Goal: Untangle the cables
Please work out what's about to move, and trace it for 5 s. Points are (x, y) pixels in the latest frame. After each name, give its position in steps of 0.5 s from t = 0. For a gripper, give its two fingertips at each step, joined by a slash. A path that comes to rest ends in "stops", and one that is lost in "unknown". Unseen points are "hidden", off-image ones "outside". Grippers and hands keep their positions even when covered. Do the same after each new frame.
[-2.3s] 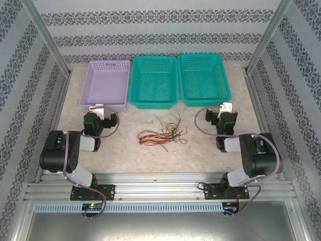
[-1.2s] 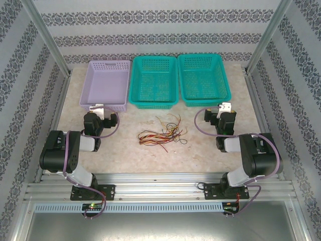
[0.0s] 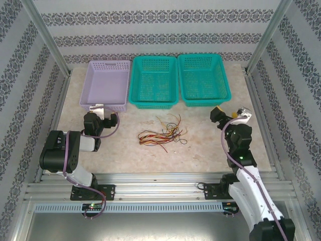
robot's left gripper: (97, 111)/(114, 112) (97, 111)/(114, 112) (88, 106)/(106, 104) (92, 105)/(104, 100) (102, 115)/(112, 107) (119, 132)/(135, 129) (130, 143)/(146, 142) (137, 143)/(151, 141) (141, 142)/(154, 139) (143, 143)/(151, 140) (143, 143)/(147, 141)
robot's right gripper: (217, 107)/(232, 113) (207, 113)/(221, 119) (202, 116)/(218, 121) (195, 122)/(212, 124) (179, 131)/(196, 130) (166, 135)/(181, 133) (164, 134)/(177, 132) (162, 134)/(175, 132) (162, 133)/(175, 132) (164, 135)/(176, 133) (164, 136)/(176, 135)

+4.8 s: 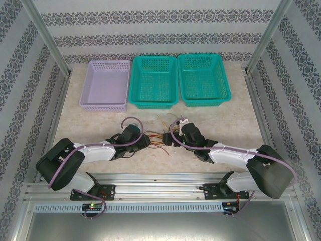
tangled bundle of red, yellow and black cables: (165, 136) (164, 136) (163, 136) (163, 136) (163, 137) (166, 135) (169, 135) (170, 140) (170, 139) (171, 138) (175, 135)
red cable: (159, 139) (159, 138) (159, 138) (159, 138) (159, 140) (161, 137) (163, 137) (164, 139) (165, 138) (166, 137) (170, 133)
robot's left gripper: (143, 143)/(149, 141) (143, 143)/(145, 142) (145, 142)/(146, 141) (146, 137)/(147, 137) (146, 144)/(146, 144) (147, 143)/(147, 143) (147, 141)/(147, 141) (152, 137)/(152, 137) (154, 136)/(155, 136) stops
robot's right gripper: (164, 135)/(176, 133) (162, 135)/(174, 134) (163, 134)/(176, 135) (168, 132)/(175, 133) (174, 129)/(175, 129) (188, 121)/(188, 121) (188, 120)/(194, 121) (165, 133)/(175, 128) (163, 136)/(173, 130) (161, 133)/(167, 129) (168, 126)/(169, 125)

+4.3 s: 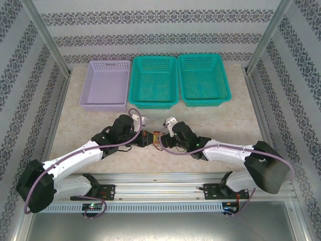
tangled bundle of red, yellow and black cables: (170, 140) (173, 136) (177, 133) (181, 129) (177, 133) (174, 136) (171, 138) (170, 136) (169, 135) (167, 140) (165, 141)
red cable: (165, 139) (169, 135) (172, 131) (176, 127) (172, 129) (169, 132) (166, 133) (165, 132) (163, 131) (160, 135) (158, 135)
robot's left gripper: (155, 138)/(155, 138) (155, 136)/(155, 136) (155, 135)/(155, 135) (153, 144)/(160, 146) (160, 137)/(168, 140) (155, 128)/(165, 130) (161, 131)/(161, 131) (156, 135)/(157, 135) (151, 133)/(152, 133) (151, 136)/(151, 136) (150, 132)/(150, 132)
robot's right gripper: (160, 136)/(170, 130) (165, 127)/(167, 126) (171, 125)/(172, 125) (184, 122)/(184, 121) (175, 125)/(176, 125) (172, 129)/(172, 129) (171, 129)/(171, 129) (172, 124)/(172, 124) (171, 121)/(171, 121) (165, 129)/(169, 127) (162, 139)/(169, 134)

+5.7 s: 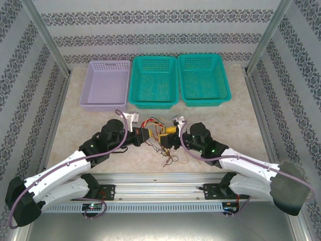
tangled bundle of red, yellow and black cables: (162, 141) (161, 139) (167, 135) (165, 133) (167, 136) (165, 139) (160, 142) (163, 140) (164, 140) stops
robot's left gripper: (151, 131)/(151, 131) (150, 131)/(151, 131) (146, 135)/(147, 135) (142, 133)/(143, 133) (144, 138)/(144, 138) (143, 140)/(143, 141) (144, 136)/(145, 136) (150, 133)/(151, 133) (152, 134)/(153, 135) (153, 137)/(153, 137) (155, 137)/(156, 137)
robot's right gripper: (158, 136)/(165, 131) (160, 133)/(161, 133) (176, 124)/(176, 124) (193, 119)/(193, 119) (196, 118)/(196, 118) (194, 118)/(203, 117) (191, 117)/(201, 118) (169, 130)/(177, 127) (174, 123)/(176, 123) (172, 128)/(178, 125) (168, 129)/(172, 126)

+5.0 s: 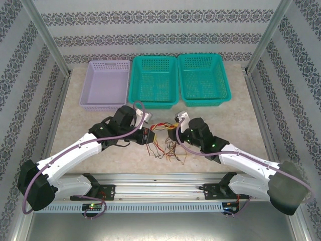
tangled bundle of red, yellow and black cables: (166, 142) (167, 139) (171, 135) (175, 135) (173, 137) (171, 139) (171, 140) (171, 139) (171, 139) (172, 134) (173, 129)
red cable: (162, 136) (164, 133) (167, 129) (169, 129) (166, 131) (165, 132) (164, 133) (164, 133) (165, 133) (162, 129) (159, 124)
robot's left gripper: (155, 137)/(156, 137) (154, 129)/(154, 130) (145, 135)/(149, 138) (148, 142)/(155, 147) (153, 138)/(159, 141) (157, 138)/(157, 138) (157, 136)/(157, 136) (157, 137)/(157, 137) (157, 137)/(157, 137) (157, 137)/(157, 137) (143, 128)/(143, 128)
robot's right gripper: (168, 129)/(172, 126) (178, 117)/(179, 117) (187, 118)/(187, 118) (186, 120)/(186, 120) (181, 122)/(182, 122) (180, 124)/(180, 123) (174, 126)/(182, 122) (166, 138)/(171, 134) (161, 138)/(164, 135) (159, 136)/(159, 136) (179, 129)/(179, 129)

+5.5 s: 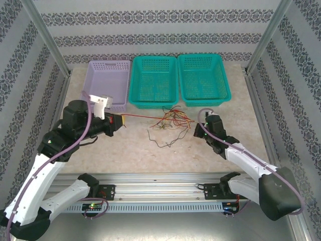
tangled bundle of red, yellow and black cables: (175, 123) (182, 122) (182, 123) (180, 122) (178, 121) stops
red cable: (156, 118) (102, 121) (140, 79) (149, 75) (155, 82) (156, 64) (156, 52) (160, 76) (162, 87) (161, 86) (160, 85)
robot's left gripper: (124, 117)/(124, 117) (99, 100)/(99, 100) (120, 62)/(120, 62) (144, 44)/(144, 44) (152, 60)/(152, 60) (149, 33)/(149, 33) (145, 23)/(145, 23) (156, 59)/(156, 59) (155, 83)/(161, 83) (149, 76)/(163, 77) (154, 110)/(166, 109)
robot's right gripper: (198, 126)/(198, 126) (207, 133)/(207, 133) (202, 132)/(202, 132) (199, 131)/(199, 131) (195, 133)/(195, 133) (193, 133)/(193, 133) (192, 133)/(192, 133) (193, 133)/(193, 133) (193, 132)/(193, 132) (192, 132)/(192, 132) (188, 132)/(188, 132)

